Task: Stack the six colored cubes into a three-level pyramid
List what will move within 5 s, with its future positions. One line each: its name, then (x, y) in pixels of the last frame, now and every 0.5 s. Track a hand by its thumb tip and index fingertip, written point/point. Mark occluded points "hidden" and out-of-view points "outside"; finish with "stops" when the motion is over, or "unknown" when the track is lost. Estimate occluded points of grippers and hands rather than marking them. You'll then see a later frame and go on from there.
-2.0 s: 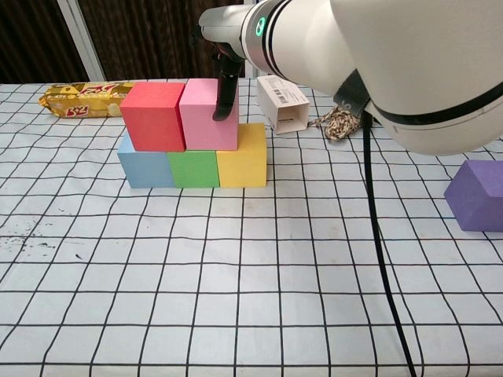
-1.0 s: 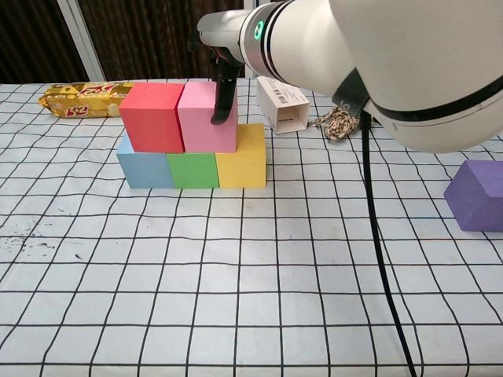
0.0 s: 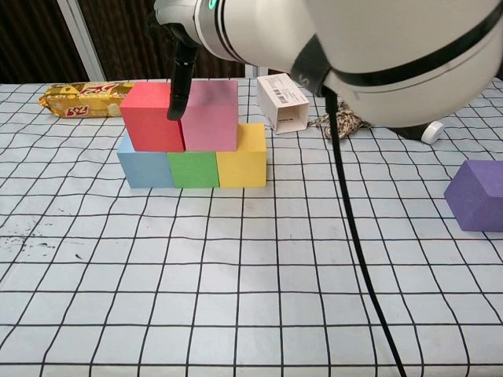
red cube: (154, 116) (154, 116) (152, 112) (148, 102) (148, 103) (152, 110) (154, 112) stops
robot hand: (173, 117)/(163, 67) (154, 119)/(151, 79) (149, 115)/(154, 84) (144, 102)/(151, 73) (145, 102)/(151, 73) (150, 108)/(155, 80) (152, 111)/(156, 82) stops

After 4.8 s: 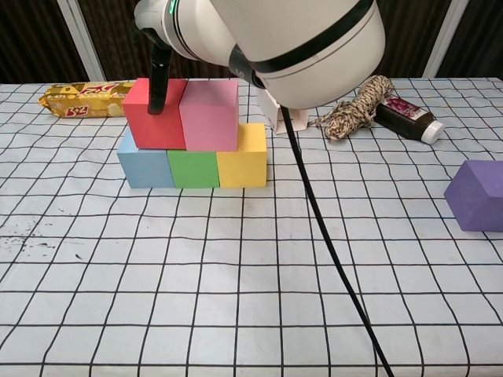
purple cube: (483, 196) (483, 196) (483, 196) (483, 196) (483, 196) (483, 196) (483, 196) (483, 196) (483, 196) (483, 196) (477, 186)
robot hand: (154, 112)/(159, 84) (155, 113)/(160, 85) (156, 114)/(160, 86) (156, 117)/(160, 88) (156, 122)/(155, 83) (148, 116)/(141, 57) (248, 90)/(240, 22) (425, 124)/(398, 51) (485, 177)/(462, 112) (501, 200)/(490, 145) (500, 199)/(483, 150)

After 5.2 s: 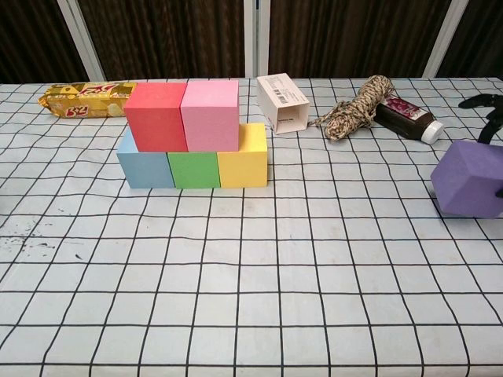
purple cube: (472, 179) (374, 38) (221, 13) (180, 30) (176, 45) (168, 56) (166, 60) (167, 61) (165, 62) (166, 64) (166, 67)
robot hand: (498, 194)/(479, 149) (398, 44)/(377, 6) (235, 7)/(222, 0) (192, 27)/(184, 3) (185, 46)/(179, 18) (176, 57)/(173, 29) (174, 61)/(171, 33) (174, 64)/(171, 35) (170, 64)/(169, 35) (171, 66)/(170, 37) (170, 70)/(170, 40)

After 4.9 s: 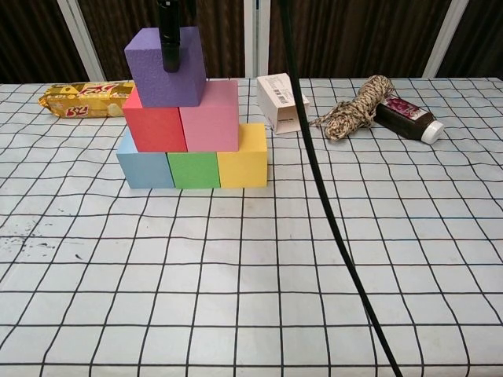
robot hand: (171, 70)/(170, 40) (169, 70)/(169, 40) (170, 71)/(168, 40) (171, 74)/(169, 38) (173, 71)/(170, 26) (222, 24)/(216, 5) (293, 73)/(288, 36) (311, 127)/(306, 70) (284, 145)/(278, 84) (271, 149)/(263, 88) (270, 143)/(264, 82)

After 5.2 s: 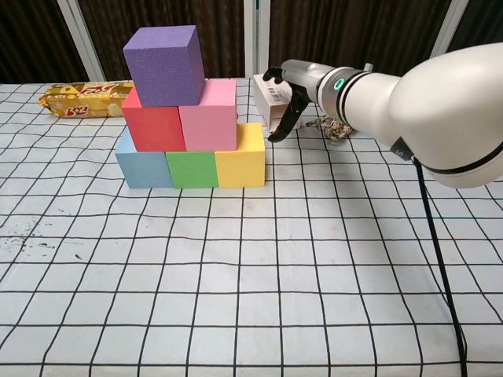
robot hand: (271, 140)/(265, 79) (263, 120)/(261, 58) (247, 121)/(248, 59) (242, 120)/(245, 57) (241, 121)/(245, 58) (243, 119)/(245, 57) (239, 120)/(244, 57) (242, 118)/(246, 55) (280, 93)/(290, 30) (325, 64)/(344, 0) outside

